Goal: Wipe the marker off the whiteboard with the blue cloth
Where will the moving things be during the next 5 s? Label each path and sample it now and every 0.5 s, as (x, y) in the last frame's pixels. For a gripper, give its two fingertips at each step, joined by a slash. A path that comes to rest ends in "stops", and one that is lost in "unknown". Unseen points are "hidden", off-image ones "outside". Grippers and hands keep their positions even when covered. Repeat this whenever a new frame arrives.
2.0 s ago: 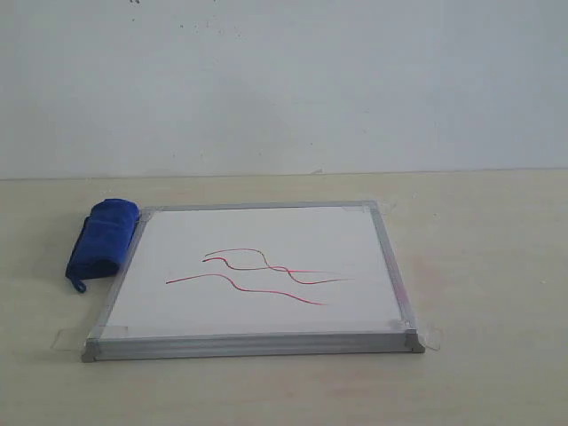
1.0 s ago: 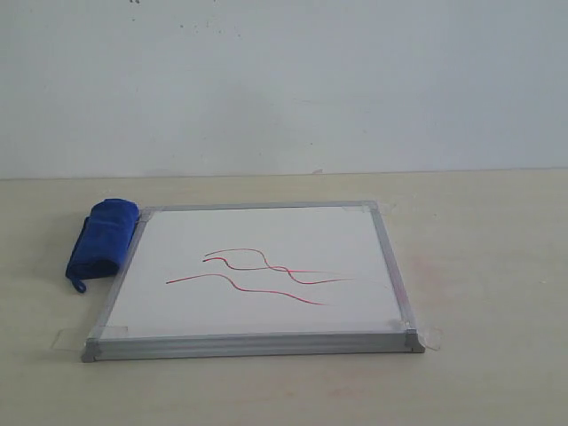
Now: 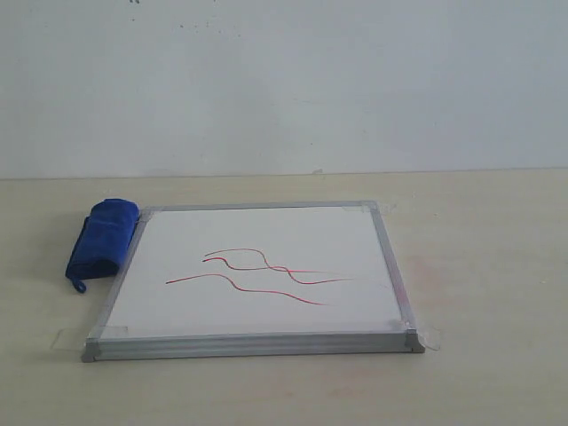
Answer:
robot's left gripper: outside outside outside outside outside outside outside (9, 112)/(13, 111) (17, 183)/(21, 183) (43, 209)/(47, 209) (71, 196)/(74, 195)

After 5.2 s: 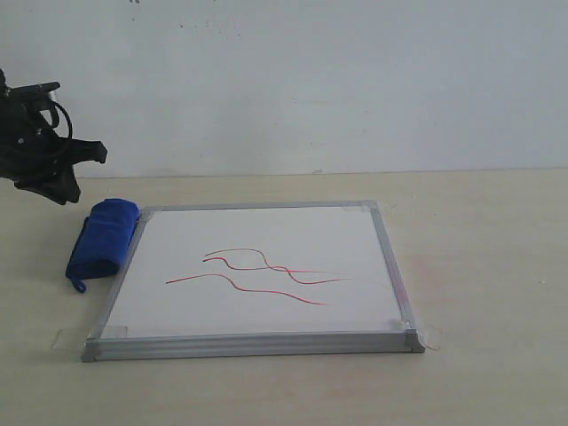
rolled blue cloth: (103, 239) (103, 239) (103, 239) (103, 237) (99, 226) (96, 215) (129, 233) (152, 256) (159, 271) (203, 269) (209, 262)
robot's left gripper: (73, 194)/(83, 193) (67, 207)/(110, 201) (81, 228)/(121, 221) (95, 231)/(134, 224) (90, 235)/(127, 230) (98, 211)/(109, 209) (157, 206)/(169, 205) (152, 245)/(164, 246) (156, 266)/(169, 267) (229, 275)/(241, 277) (171, 266)/(182, 263)

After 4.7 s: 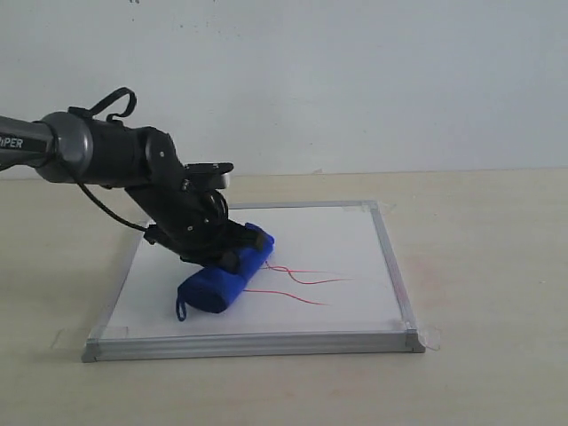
rolled blue cloth: (225, 269) (199, 257) (206, 246) (223, 245) (223, 247) (198, 245) (214, 239) (260, 244) (278, 252) (288, 260) (287, 267)
robot's left gripper: (230, 275)/(241, 276) (173, 262)/(184, 259) (223, 242)/(234, 241) (174, 247)/(185, 246) (264, 255)/(275, 256) (199, 246)/(210, 248) (213, 237)/(223, 238) (270, 241)/(281, 243) (241, 238)/(251, 240) (240, 242)/(250, 244) (302, 267)/(312, 270)

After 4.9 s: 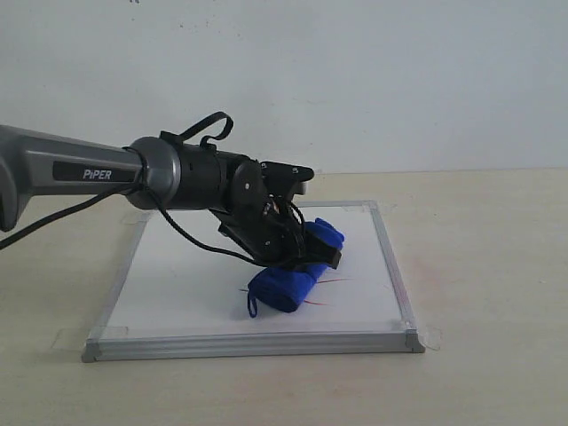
rolled blue cloth: (296, 266) (253, 270) (219, 274) (231, 279) (283, 288) (293, 280) (276, 262) (266, 247) (351, 268) (388, 276) (341, 267)
robot's left gripper: (303, 267)/(314, 270) (252, 270)/(263, 271) (213, 279)/(224, 280) (246, 289)/(257, 291) (345, 307)/(357, 309) (251, 268)/(262, 269) (367, 286)/(378, 288) (255, 247)/(266, 246) (371, 271)/(382, 272) (409, 284)/(422, 285) (339, 268)/(350, 267)

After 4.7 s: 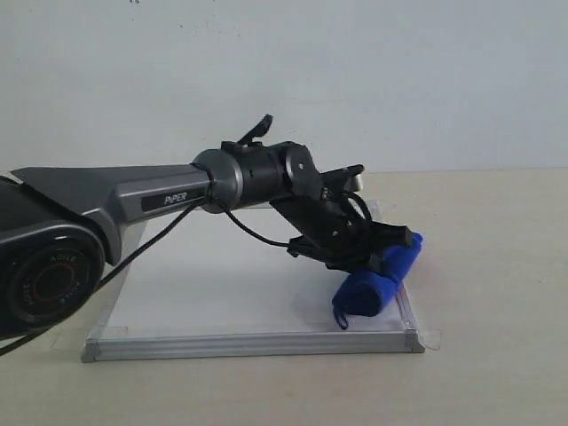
rolled blue cloth: (378, 273) (316, 264) (254, 254) (174, 264) (288, 226) (375, 213) (399, 226) (407, 245) (413, 248) (412, 250) (414, 253)
robot's left gripper: (379, 280)/(391, 280) (312, 263)/(323, 261) (247, 263)/(257, 259) (171, 268)/(181, 262) (286, 226)/(294, 218) (381, 196)/(390, 186) (414, 225)/(423, 216) (404, 239)/(412, 230) (420, 236)/(428, 227) (409, 249)/(417, 240) (406, 252)/(421, 233)

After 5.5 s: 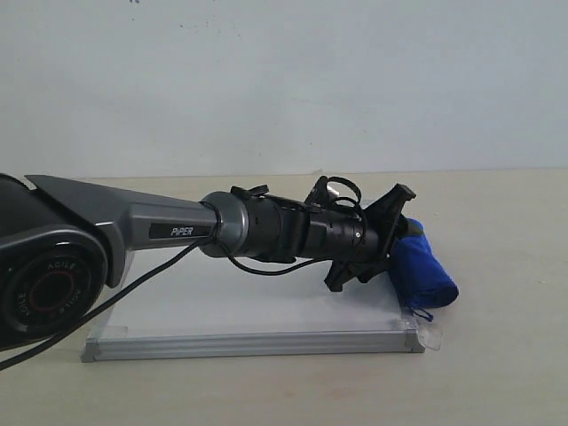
robot's left gripper: (403, 259)/(429, 226) (413, 255)/(438, 220) (400, 238)/(418, 208) (437, 224)/(438, 222) (433, 109)/(436, 107) (180, 108)/(183, 107) outside outside outside outside outside

